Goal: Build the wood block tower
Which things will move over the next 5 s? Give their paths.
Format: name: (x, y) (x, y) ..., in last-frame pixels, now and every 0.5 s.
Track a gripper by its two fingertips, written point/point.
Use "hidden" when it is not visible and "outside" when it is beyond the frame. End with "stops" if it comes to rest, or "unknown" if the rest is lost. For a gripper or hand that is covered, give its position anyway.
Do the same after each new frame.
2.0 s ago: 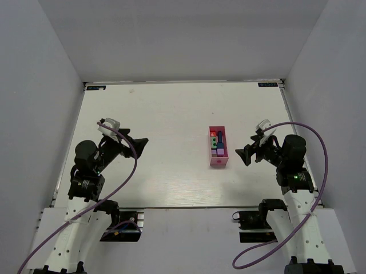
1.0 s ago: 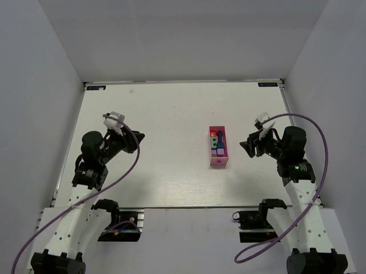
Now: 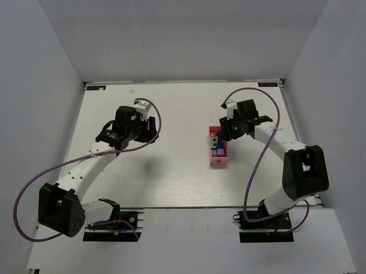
pink box: (218, 146) (218, 146) (223, 146) (229, 141) (232, 134) (235, 127) (233, 127) (232, 129) (231, 131) (231, 131) (230, 133)
green block: (213, 143) (214, 143) (217, 143) (222, 141) hidden hidden hidden hidden hidden hidden hidden
blue cube: (220, 146) (220, 146) (224, 144) (230, 141) hidden hidden hidden hidden hidden hidden hidden
purple cube: (220, 152) (221, 152) (227, 151) (234, 147) hidden (238, 136) hidden hidden hidden hidden hidden
purple cube: (214, 153) (215, 153) (222, 153) (229, 151) hidden hidden hidden hidden hidden hidden hidden
robot's right gripper: (222, 138)/(229, 134) (222, 140)/(227, 138) (226, 139)/(226, 139) (233, 130)/(233, 130) (236, 121)/(236, 121) (233, 121)/(233, 121) (228, 121)/(228, 121) (228, 124)/(228, 124) (226, 130)/(227, 125) (218, 134)/(226, 121) (218, 135)/(231, 122)

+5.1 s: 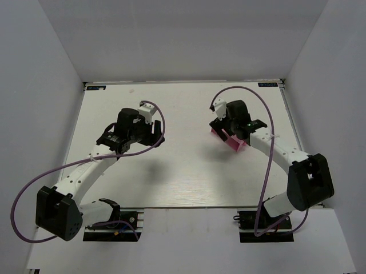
pink box: (230, 134) (230, 134) (230, 134) (230, 134) (230, 134) (230, 132) (230, 131) (230, 130) (229, 129) (227, 128) (229, 124)
purple cube: hidden hidden hidden hidden (231, 142) (231, 142) (225, 152) (220, 160) stops
robot's left gripper: (153, 135)/(165, 139) (157, 134)/(169, 139) (158, 135)/(170, 139) (158, 135)/(170, 139) (159, 135)/(170, 140) stops
robot's right gripper: (221, 132)/(235, 120) (226, 137)/(239, 126) (230, 139)/(243, 129) (231, 139)/(241, 131) (231, 139)/(242, 130) (230, 137)/(241, 127) (231, 137)/(242, 126) (229, 137)/(239, 125) (228, 139)/(236, 127) (227, 135)/(234, 124) (226, 126)/(236, 115)

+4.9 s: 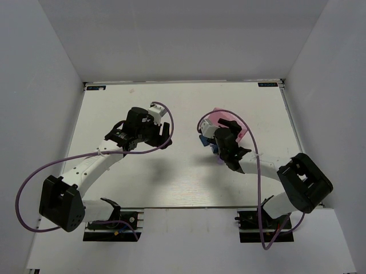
pink box: (228, 126) (239, 114) (244, 113) (242, 118) (242, 119) (243, 119) (248, 121) stops
robot's left gripper: (160, 137)/(172, 142) (162, 136)/(173, 141) (169, 134)/(180, 140) (170, 135)/(181, 141) (170, 135)/(181, 141) (170, 135)/(181, 141) (170, 135)/(181, 141) (170, 135)/(181, 141) (171, 137)/(183, 143) (196, 139)/(201, 141) (204, 136)/(213, 135)
robot's right gripper: (227, 132)/(235, 121) (236, 116)/(251, 108) (244, 115)/(258, 113) (243, 119)/(253, 121) (244, 122)/(253, 125) (247, 121)/(254, 125) (249, 121)/(258, 126) (252, 121)/(262, 125) (265, 107)/(280, 104) (258, 126)/(258, 126) (257, 131)/(257, 130)

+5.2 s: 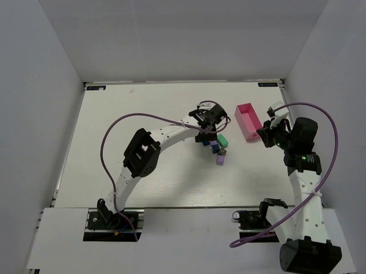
long blue block: (204, 139) (204, 139) (204, 139) (203, 139) (199, 139) (187, 140) hidden hidden (186, 137) stops
robot's left gripper: (202, 141)/(211, 140) (201, 141)/(210, 140) (202, 140)/(210, 139) (199, 141)/(207, 140) (196, 141)/(202, 141) (182, 140)/(188, 142) (183, 141)/(186, 146) (184, 133)/(185, 138) (184, 136)/(184, 141) (184, 136)/(183, 141) (184, 130)/(183, 144)

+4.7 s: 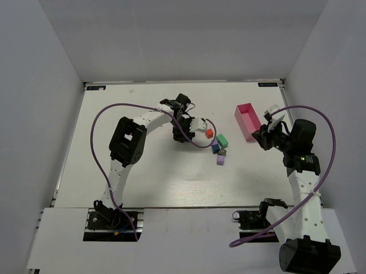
red cube: (209, 133) (209, 133) (209, 133) (209, 133) (209, 133) (209, 133) (209, 133) (209, 134) (207, 138) (199, 153) (197, 159)
robot's left gripper: (184, 134)/(183, 142) (183, 130)/(184, 144) (171, 106)/(185, 119) (153, 131)/(170, 138) (150, 129)/(167, 134) stops
robot's right gripper: (253, 133)/(255, 132) (252, 133)/(255, 131) (244, 141)/(254, 133) (230, 135)/(235, 130) (212, 129)/(216, 125) (208, 129)/(216, 121) (204, 132)/(213, 124) (206, 135)/(212, 129) (206, 137)/(210, 133) (196, 156)/(198, 151) (195, 161)/(197, 153)

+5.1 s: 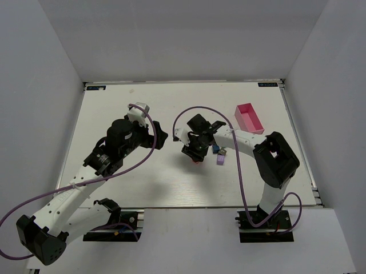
green block: (222, 140) (222, 140) (222, 140) (222, 140) (223, 142) (223, 142) (223, 142) (223, 142) (218, 141) (212, 140) (206, 140)
blue cube: (216, 148) (216, 148) (216, 148) (216, 148) (216, 155) (216, 158) stops
purple cube: hidden (214, 143) (214, 143) (214, 143) (216, 149) (216, 153) stops
robot's right gripper: (195, 161)/(197, 153) (200, 149)/(205, 141) (207, 139)/(210, 136) (210, 137)/(211, 135) (214, 146)/(215, 144) (213, 142)/(217, 137) (217, 143)/(224, 135) (219, 141)/(225, 135) (219, 140)/(223, 136) (211, 136)/(214, 132) (205, 140)/(207, 135)

